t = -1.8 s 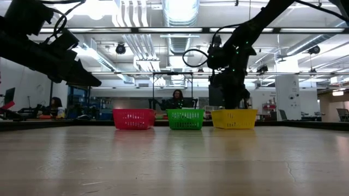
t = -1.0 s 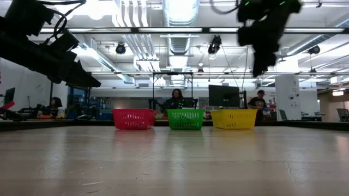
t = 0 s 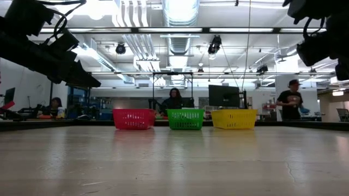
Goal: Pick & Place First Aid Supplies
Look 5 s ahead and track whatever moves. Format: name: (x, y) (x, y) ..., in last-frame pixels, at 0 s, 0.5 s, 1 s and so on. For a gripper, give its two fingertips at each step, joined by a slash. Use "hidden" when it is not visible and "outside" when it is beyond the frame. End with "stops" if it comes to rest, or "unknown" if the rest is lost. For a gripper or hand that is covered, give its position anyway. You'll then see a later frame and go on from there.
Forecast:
small white packet: hidden hidden hidden hidden hidden hidden (244, 53) (241, 72) (237, 95) (234, 109) hidden
robot's right gripper: outside outside outside outside (335, 115)/(335, 115) outside (246, 46)/(246, 46) (230, 73)/(230, 73) (232, 106)/(232, 106) (231, 107)/(233, 107) (236, 83)/(237, 86)

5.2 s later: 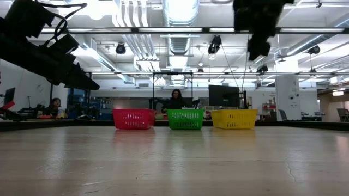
robot's right gripper: (248, 57)/(248, 63) outside outside outside outside outside outside outside (298, 11)/(297, 11) outside (256, 51)/(256, 51)

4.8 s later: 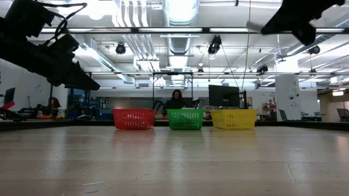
wrapped bandage strip: (256, 27) (242, 58) (229, 74) hidden hidden hidden hidden hidden hidden hidden hidden
robot's right gripper: (263, 30)/(263, 30) (249, 61)/(250, 61) (235, 74)/(235, 74) (238, 100)/(238, 100) (236, 111)/(236, 111) (234, 112)/(235, 112) (240, 105)/(241, 105) (274, 66)/(271, 71) outside outside outside

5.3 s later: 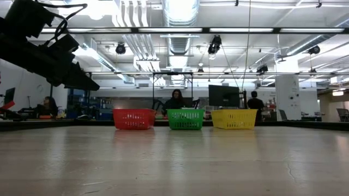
wrapped bandage strip: hidden hidden hidden hidden hidden (255, 53) (228, 60) (234, 95) (227, 107) hidden hidden
robot's left gripper: (95, 88)/(97, 87) (95, 88)/(97, 87) (95, 88)/(97, 87) (95, 88)/(97, 87) (95, 88)/(97, 87) (95, 88)/(97, 87) (95, 88)/(97, 87) (95, 86)/(97, 86) (94, 83)/(97, 83) (94, 81)/(98, 82) (93, 62)/(97, 62)
robot's right gripper: outside outside outside outside (326, 116)/(326, 116) (247, 36)/(247, 36) (221, 54)/(221, 54) (230, 92)/(230, 92) (222, 104)/(222, 104) (228, 112)/(229, 112) (225, 68)/(225, 71)

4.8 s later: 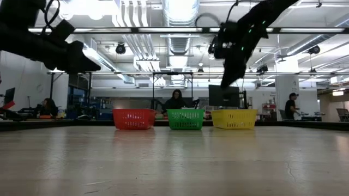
robot's left gripper: (94, 69)/(98, 69) (91, 49)/(94, 48) (93, 49)/(95, 46) (92, 65)/(93, 63) (91, 70)/(91, 68) stops
robot's right gripper: (222, 92)/(223, 93) (243, 50)/(244, 54) (261, 31)/(259, 36) (274, 35)/(272, 41) (274, 58)/(272, 63) (278, 48)/(275, 52) (269, 58)/(268, 61) stops

